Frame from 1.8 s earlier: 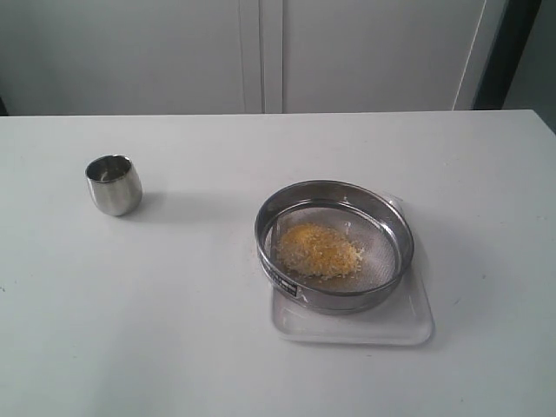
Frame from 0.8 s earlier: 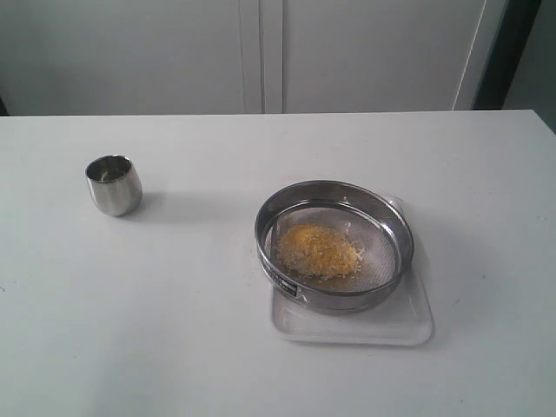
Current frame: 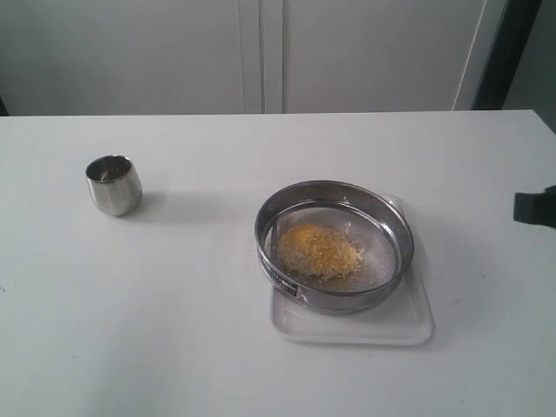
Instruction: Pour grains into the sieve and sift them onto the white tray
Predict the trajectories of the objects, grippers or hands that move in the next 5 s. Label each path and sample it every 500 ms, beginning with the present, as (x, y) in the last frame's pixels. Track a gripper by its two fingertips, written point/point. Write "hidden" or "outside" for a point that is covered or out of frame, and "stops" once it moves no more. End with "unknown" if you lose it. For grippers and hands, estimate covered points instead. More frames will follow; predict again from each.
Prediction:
round metal sieve: (334, 246) (334, 246) (334, 246) (334, 246) (334, 246) (334, 246) (330, 247) (334, 229) (345, 227) (350, 225) (354, 224)
robot's right gripper: (552, 202)/(552, 202) (479, 204)/(479, 204) (430, 212)/(430, 212) (396, 220)/(416, 220) (388, 243)/(409, 245) (388, 254)/(402, 256) (391, 253)/(398, 254) (397, 224)/(404, 224) (406, 223)/(414, 224) (421, 231)/(428, 232) (415, 224)/(422, 225)

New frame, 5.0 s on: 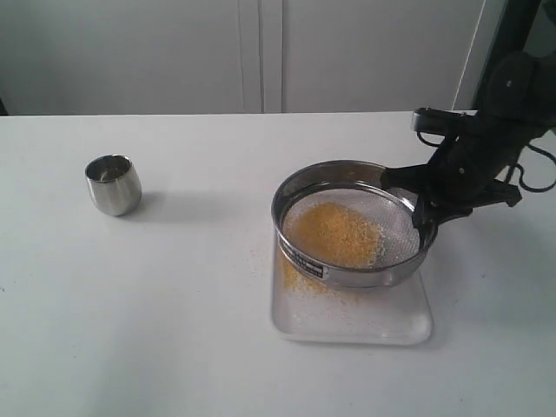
round metal sieve: (354, 224) (358, 212) (357, 209) (358, 205) (358, 200) (356, 196) (355, 200) (366, 220) (376, 218) (368, 197) (362, 217)
robot's right gripper: (415, 224)/(422, 225) (419, 209)/(426, 210) (417, 208)/(424, 210) (411, 218)/(418, 219) (416, 214)/(423, 215) (442, 230)/(449, 231) (437, 229)/(444, 230) (440, 201)/(444, 202) (441, 210)/(445, 211) (420, 244)/(423, 244) (406, 210)/(409, 211)

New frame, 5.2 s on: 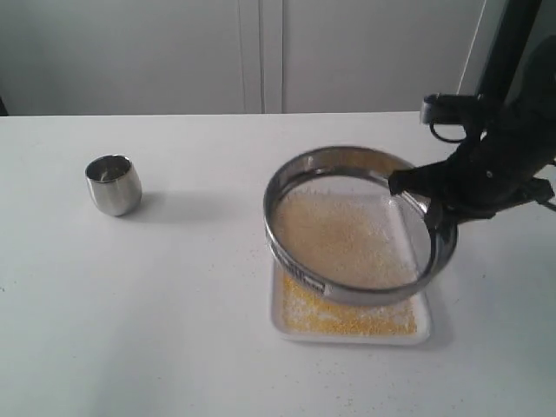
round metal sieve: (360, 225) (341, 215) (355, 235) (344, 221) (360, 227) (360, 223) (360, 219) (353, 233) (352, 228) (369, 186) (334, 195)
robot's right gripper: (432, 230)/(436, 230) (408, 231)/(411, 232) (420, 244)/(424, 245) (410, 251)/(414, 252) (437, 243)/(440, 243) (409, 221)/(412, 221) (438, 242)/(442, 242) (417, 236)/(420, 237) (416, 230)/(419, 230) (436, 182)/(439, 182) (405, 198)/(408, 198)

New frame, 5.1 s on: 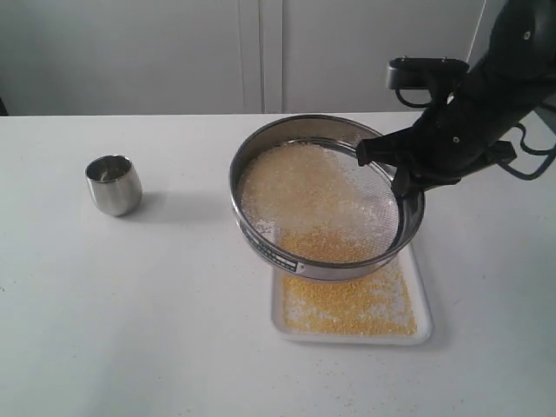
round metal sieve: (327, 197) (258, 222) (200, 244) (173, 258) (147, 273) (152, 283) stops
robot's right gripper: (394, 192)/(398, 192) (331, 209)/(335, 209) (276, 228)/(280, 228) (220, 243)/(224, 243) (221, 251)/(224, 251) (225, 261)/(229, 260) (211, 261)/(235, 257) (209, 259)/(234, 255) (226, 219)/(228, 219) (354, 176)/(354, 176) (519, 182)/(519, 182)

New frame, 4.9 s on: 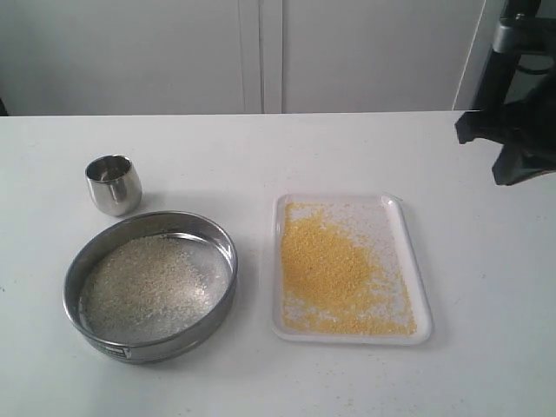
robot's right gripper: (494, 177)/(494, 177) outside outside outside outside outside outside outside stops

